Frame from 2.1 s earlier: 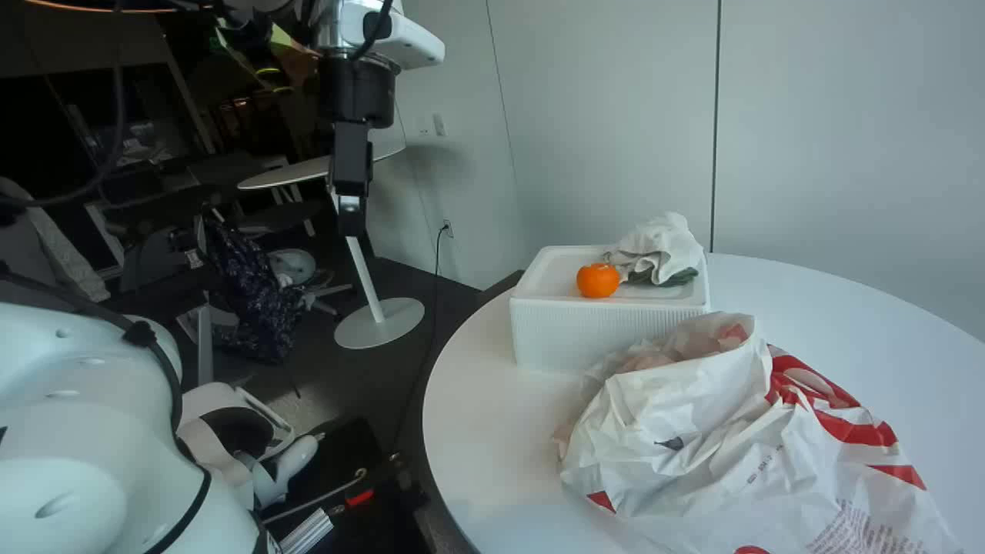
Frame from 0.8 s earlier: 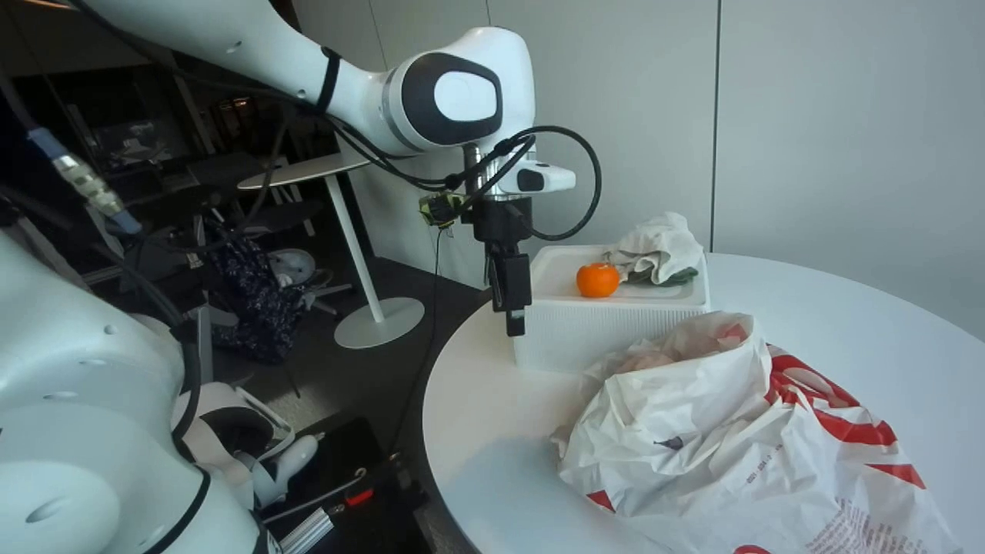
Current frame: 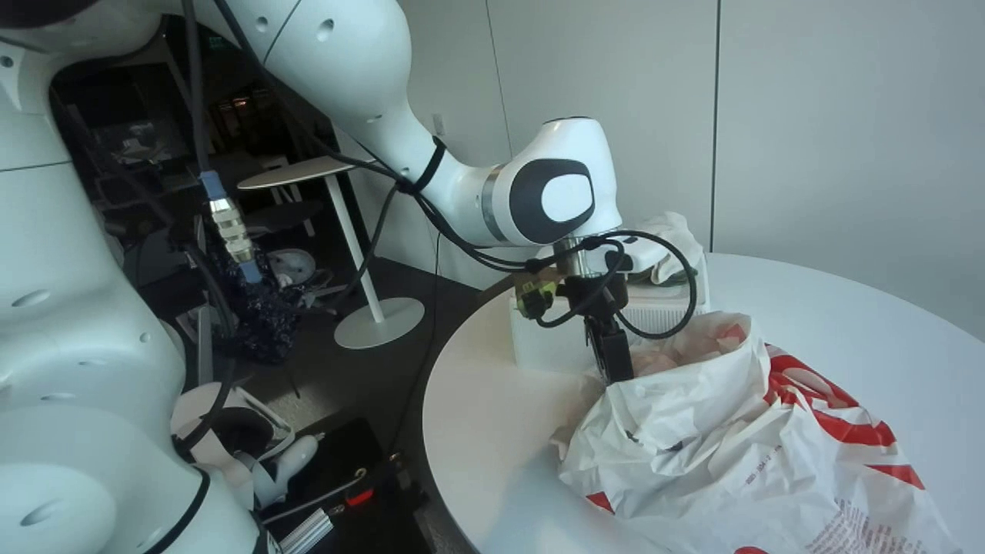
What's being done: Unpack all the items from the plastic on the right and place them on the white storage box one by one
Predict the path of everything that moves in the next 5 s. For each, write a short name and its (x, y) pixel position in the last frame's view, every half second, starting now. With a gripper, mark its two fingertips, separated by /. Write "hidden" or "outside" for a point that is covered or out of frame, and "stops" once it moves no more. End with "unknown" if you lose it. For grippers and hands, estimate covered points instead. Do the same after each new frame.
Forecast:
pink cloth: (628, 388) (628, 388) (627, 388) (610, 387) (554, 353) (523, 261) (551, 239) (564, 253) stops
gripper: (624, 401)/(607, 371) (652, 431)/(636, 399) (647, 441)/(641, 425) (631, 422)/(630, 417) (561, 329)/(561, 326) (522, 214)/(521, 213) (561, 196)/(558, 198) (571, 226)/(568, 226) (561, 240)/(548, 234) (559, 197)/(539, 188) (577, 250)/(569, 233)

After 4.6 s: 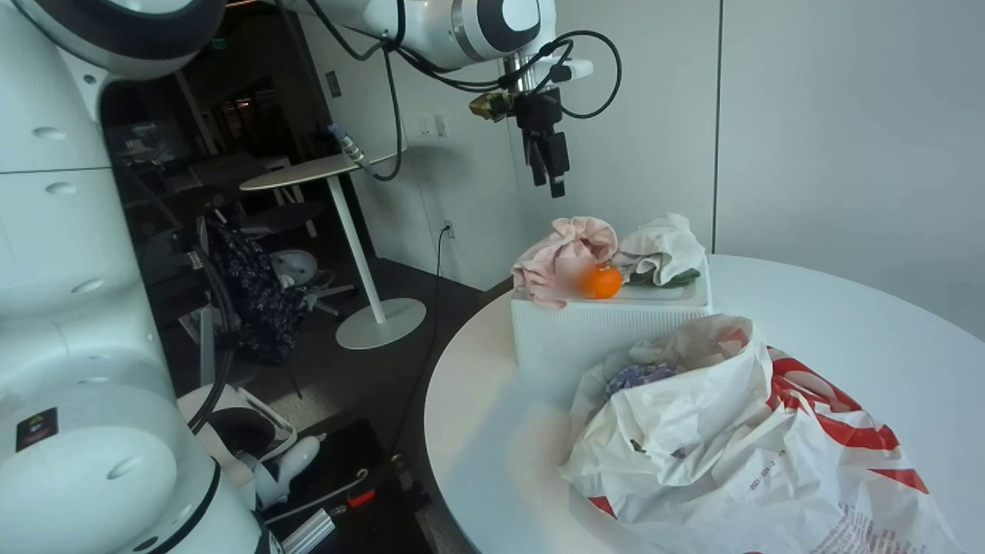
purple checkered cloth: (653, 397) (653, 397) (653, 400) (653, 403) (652, 405) (643, 399) (609, 357) (586, 299) (570, 268) (557, 241) (559, 270)
gripper: (561, 196)/(544, 187) (588, 276)/(583, 255) (646, 404)/(645, 366) (669, 453)/(668, 411) (679, 463)/(679, 439) (651, 414)/(652, 411) (592, 306)/(593, 304) (539, 178)/(539, 178) (505, 93)/(505, 95) (568, 151)/(567, 153) (592, 257)/(590, 257)

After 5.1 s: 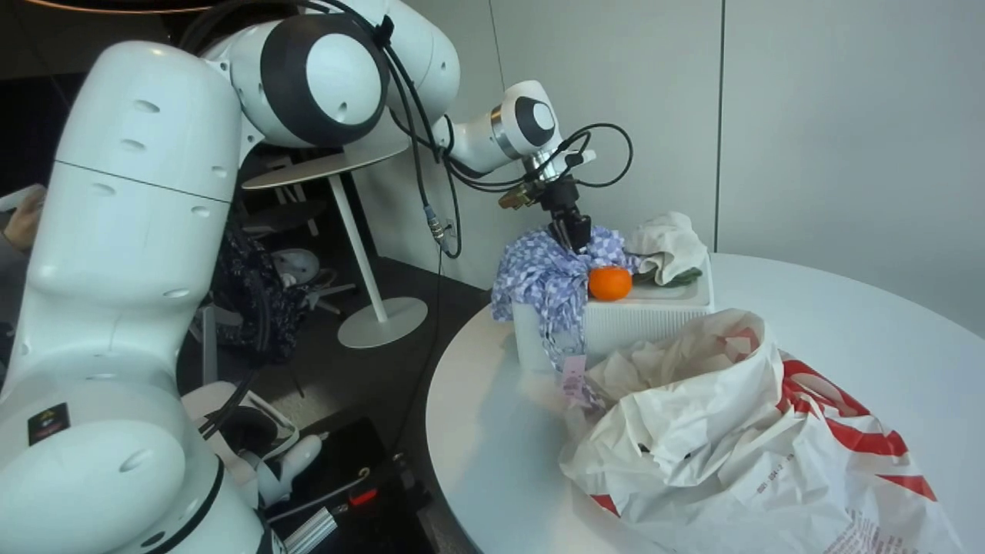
dark blue cloth: hidden hidden hidden hidden hidden hidden hidden (684, 463) (689, 475) (693, 471) (667, 447)
white and red plastic bag: (749, 446) (749, 446) (749, 446) (749, 446) (749, 446) (749, 446) (753, 451) (754, 459) (759, 468) (762, 469) (753, 463)
gripper: (585, 266)/(582, 266) (571, 181)/(554, 184) (530, 112)/(521, 118) (539, 181)/(542, 175) (612, 350)/(617, 313) (631, 426)/(634, 383) (699, 468)/(698, 422) (720, 512)/(722, 464) (735, 529)/(741, 496) (743, 513)/(744, 508) (699, 427)/(701, 422)

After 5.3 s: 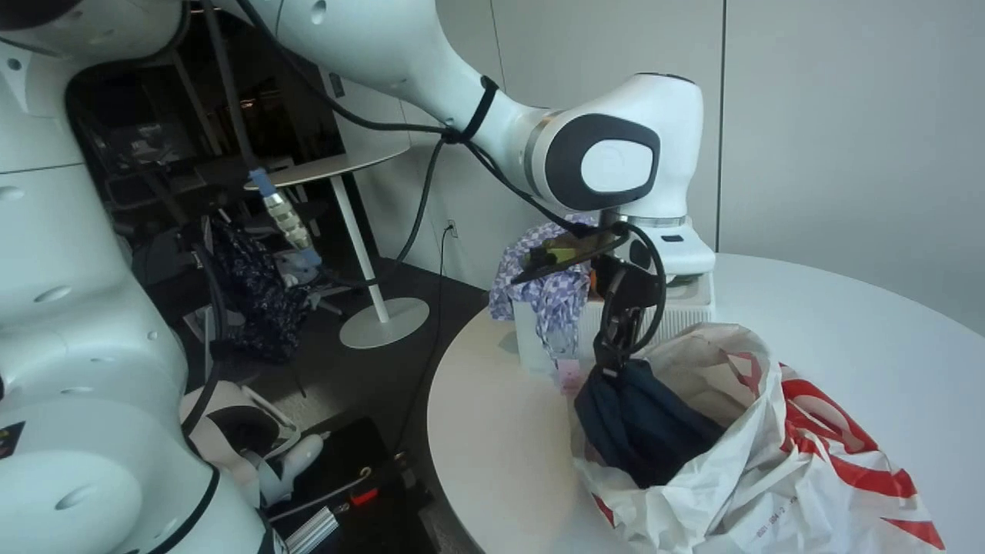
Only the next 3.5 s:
dark blue cloth: (645, 429) (491, 361) (470, 282) (459, 176) (514, 191) (569, 205) (600, 217) (596, 223)
white and red plastic bag: (745, 457) (610, 451) stops
gripper: (610, 391)/(612, 387) (478, 304)/(480, 303) (425, 186)/(427, 188) (437, 60)/(439, 65) (526, 28)/(526, 33) (593, 134)/(591, 137) (591, 232)/(589, 233) (578, 244)/(567, 243)

